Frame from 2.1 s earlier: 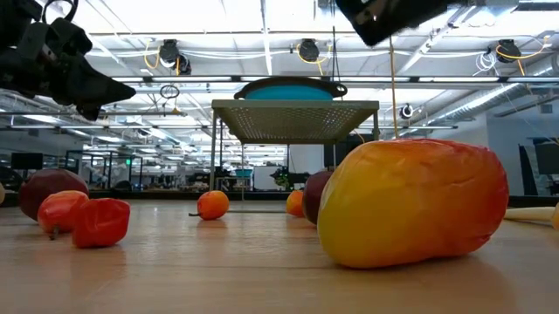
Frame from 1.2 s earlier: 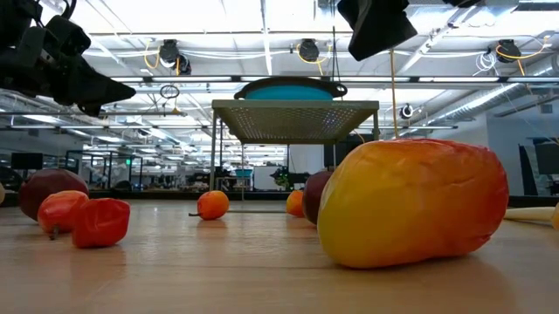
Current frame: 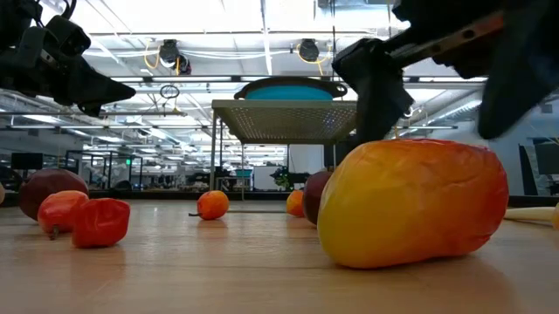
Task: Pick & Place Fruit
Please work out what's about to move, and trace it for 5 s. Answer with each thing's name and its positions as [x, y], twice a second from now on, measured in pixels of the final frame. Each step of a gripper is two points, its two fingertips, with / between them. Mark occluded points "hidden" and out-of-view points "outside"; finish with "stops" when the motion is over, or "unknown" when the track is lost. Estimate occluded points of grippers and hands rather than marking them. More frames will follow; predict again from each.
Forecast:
red and yellow mango: [413, 202] [413, 202] [413, 202] [411, 201] [393, 114] [370, 0] hidden hidden hidden hidden hidden
robot's right gripper: [478, 134]/[368, 151] [485, 192]/[371, 192] [477, 232]/[360, 217] [460, 231]/[374, 220] [442, 102]/[371, 131] outside outside outside outside outside outside

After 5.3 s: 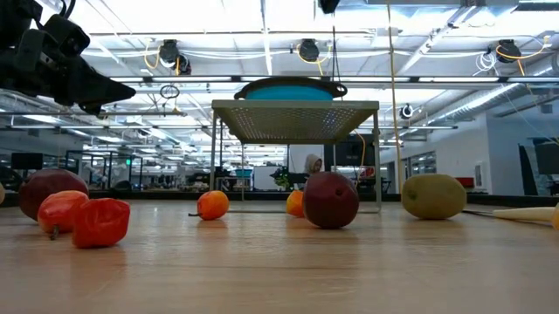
red and yellow mango: hidden hidden hidden hidden hidden hidden [331, 16] [341, 22] [332, 5] [315, 22] [301, 57]
robot's right gripper: outside outside outside outside outside outside [333, 6]/[314, 34] [332, 20]/[327, 34] [320, 11]/[325, 16] [303, 25]/[311, 29] [290, 64]/[298, 67]

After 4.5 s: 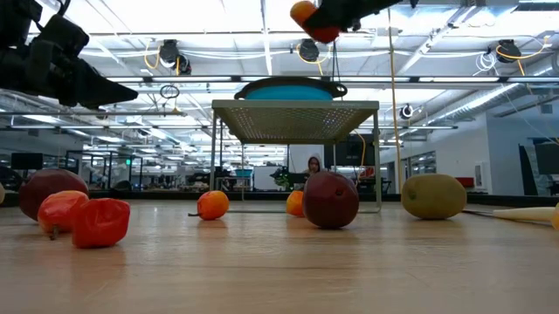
red and yellow mango: [315, 22] [301, 57] [299, 67] [300, 70] [299, 69] [297, 74] [294, 74] [290, 79] [286, 85] hidden hidden
robot's right gripper: [303, 25]/[311, 29] [290, 64]/[298, 67] [286, 67]/[294, 73] [289, 73]/[297, 81] [289, 75]/[297, 83] [288, 78]/[295, 86] [286, 79]/[291, 85] [279, 87]/[283, 93] stops

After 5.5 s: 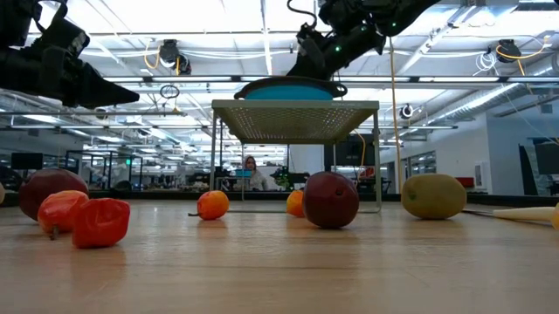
robot's left gripper: [139, 97]/[139, 97] [139, 97]/[139, 97] [139, 96]/[139, 96] [139, 96]/[139, 96] [141, 87]/[140, 87] [142, 63]/[142, 62] [156, 52]/[156, 51] [190, 27]/[190, 26] [212, 10]/[212, 9] [218, 16]/[218, 15] [151, 55]/[152, 54]
robot's right gripper: [279, 83]/[284, 90] [294, 42]/[296, 48] [308, 29]/[308, 29] [314, 37]/[314, 37] [355, 36]/[355, 36] [390, 35]/[390, 35] [410, 35]/[410, 35] [422, 36]/[422, 36] [426, 55]/[426, 55] [423, 76]/[423, 76] [422, 82]/[422, 82]

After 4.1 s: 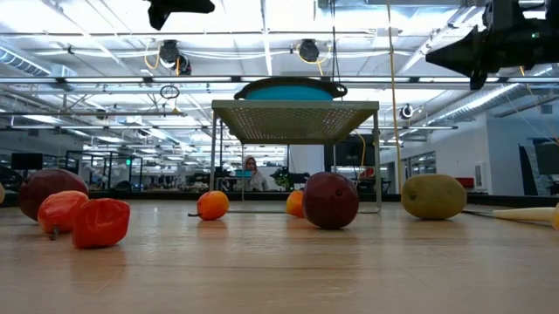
robot's left gripper: [216, 8]/[216, 7] [213, 23]/[213, 22] [127, 60]/[128, 59] [59, 71]/[60, 71] [22, 73]/[23, 73] outside outside/[1, 68] outside outside outside outside
robot's right gripper: [426, 60]/[426, 60] [422, 80]/[422, 80] stops

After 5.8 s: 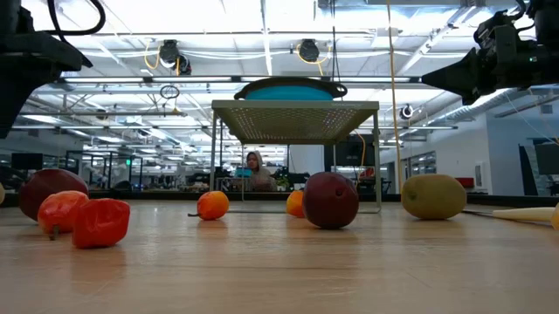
brown kiwi: [0, 193] [0, 193] [0, 193] [0, 193] [0, 192] [0, 191] [12, 165] [32, 124] [61, 91] [106, 74] [150, 56]
robot's left gripper: outside outside outside outside outside outside outside outside/[8, 113] [81, 126]/[108, 102] [123, 112]/[130, 93] [169, 72]/[167, 66]

